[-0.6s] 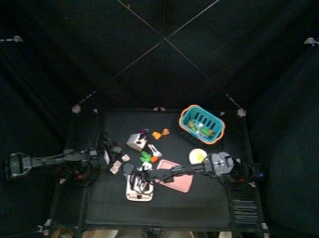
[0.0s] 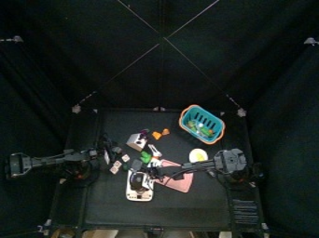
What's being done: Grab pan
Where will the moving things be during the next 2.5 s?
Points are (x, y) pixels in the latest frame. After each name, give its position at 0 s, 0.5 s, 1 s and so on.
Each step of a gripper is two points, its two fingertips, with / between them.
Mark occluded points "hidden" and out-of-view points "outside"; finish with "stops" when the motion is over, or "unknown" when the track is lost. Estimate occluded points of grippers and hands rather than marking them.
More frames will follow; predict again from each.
robot's right gripper: (142, 179)/(146, 169) (160, 170)/(166, 161) (178, 163)/(185, 157) (185, 163)/(192, 157) (186, 164)/(192, 159) (189, 161)/(191, 160)

